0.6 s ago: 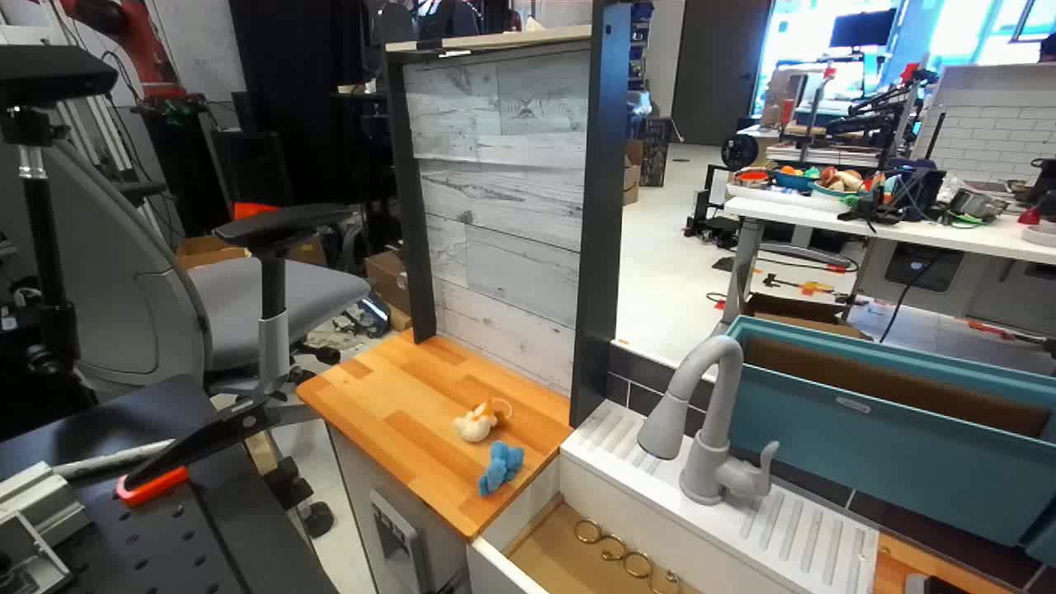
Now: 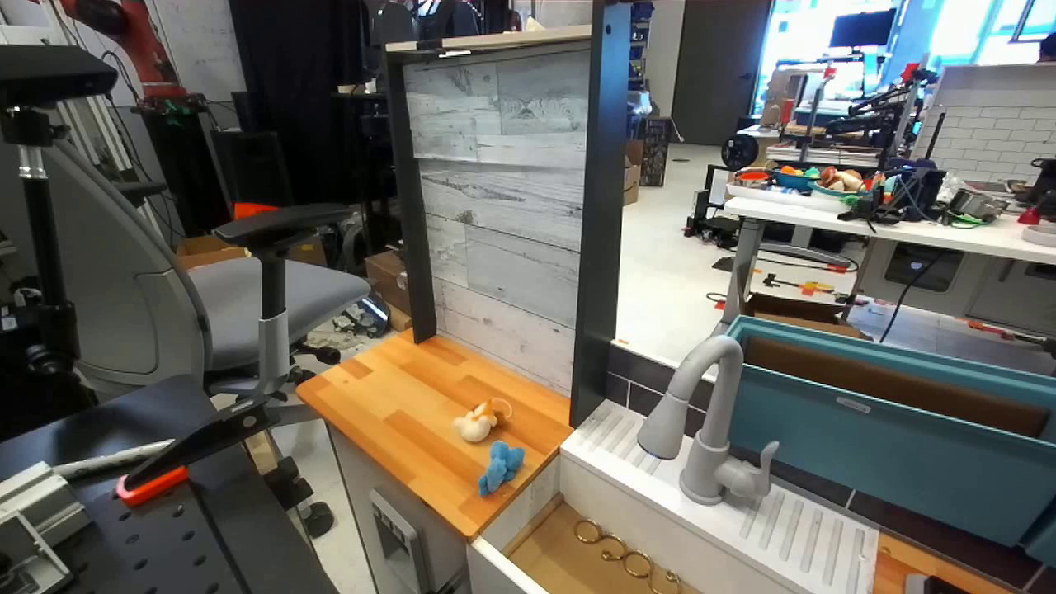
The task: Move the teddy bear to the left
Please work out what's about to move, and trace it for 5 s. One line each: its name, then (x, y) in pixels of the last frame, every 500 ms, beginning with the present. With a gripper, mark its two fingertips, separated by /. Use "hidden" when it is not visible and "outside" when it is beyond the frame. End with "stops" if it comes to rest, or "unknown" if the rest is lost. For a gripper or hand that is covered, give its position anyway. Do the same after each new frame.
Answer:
small cream and orange teddy bear: (480, 421) (480, 421) (480, 421) (480, 421) (480, 421) (480, 421) (480, 421) (480, 421) (465, 415) (421, 381) (396, 363)
gripper: outside outside (250, 78)/(185, 57) (393, 295)/(326, 275) (470, 372)/(408, 350) (504, 393)/(446, 376) (516, 424)/(461, 407) (513, 436)/(461, 420) (489, 431)/(463, 423) (432, 388)/(424, 386) (395, 371)/(386, 369)

